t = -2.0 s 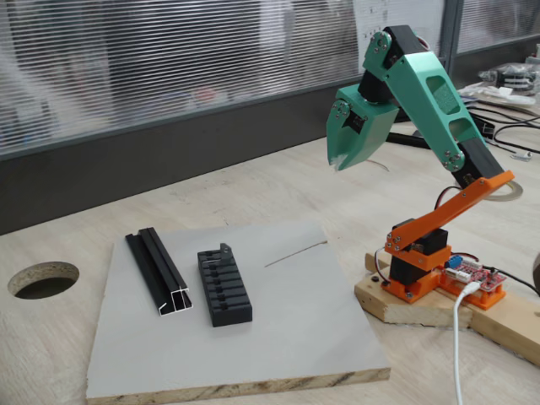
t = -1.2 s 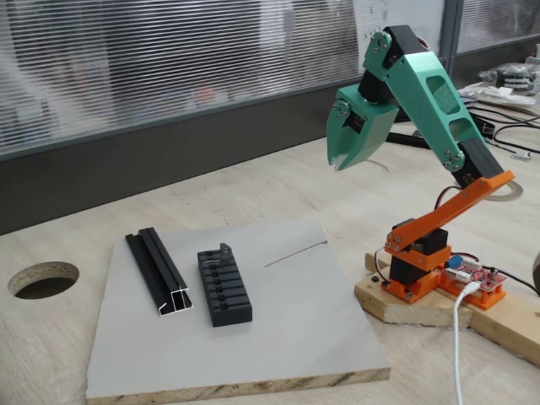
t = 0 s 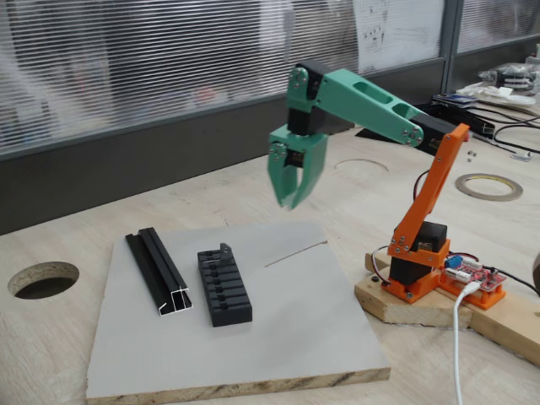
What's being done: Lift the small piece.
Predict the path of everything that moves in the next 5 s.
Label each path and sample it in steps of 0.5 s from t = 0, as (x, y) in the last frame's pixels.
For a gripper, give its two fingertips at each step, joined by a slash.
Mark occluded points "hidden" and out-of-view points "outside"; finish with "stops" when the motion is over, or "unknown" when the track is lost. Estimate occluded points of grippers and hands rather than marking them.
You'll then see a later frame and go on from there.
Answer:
gripper: (295, 212)/(298, 211) (262, 222)/(264, 220) (262, 223)/(264, 222) (266, 219)/(268, 218) (269, 220)/(270, 218) (275, 220)/(272, 218) (248, 216)/(245, 215) (239, 232)/(236, 231) (225, 236)/(221, 235) (224, 236)/(193, 226) (230, 252)/(197, 247)

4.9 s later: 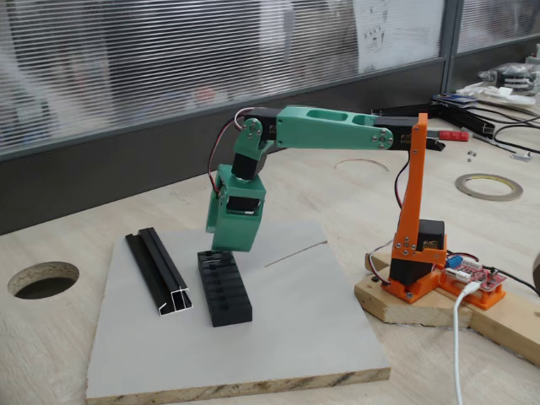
small metal L-bracket: (221, 254) (221, 254) (217, 254) (217, 254) (217, 254) (217, 254) (215, 254) (209, 253) (204, 253) (201, 252) (201, 247)
gripper: (229, 252)/(196, 246) (237, 247)/(204, 242) (223, 254)/(191, 249) (220, 257)/(187, 252) (215, 259)/(182, 254) (216, 260)/(182, 254) (221, 254)/(188, 248) (221, 254)/(188, 248) (221, 255)/(204, 252) (215, 262)/(212, 262) (214, 256)/(211, 256)

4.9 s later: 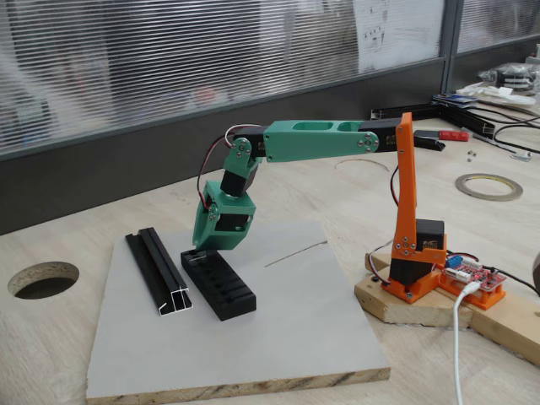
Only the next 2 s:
small metal L-bracket: (201, 252) (201, 226) (201, 201) (201, 188) (201, 188)
gripper: (215, 262)/(213, 261) (211, 245)/(209, 244) (210, 205)/(208, 204) (210, 194)/(208, 193) (210, 194)/(208, 193)

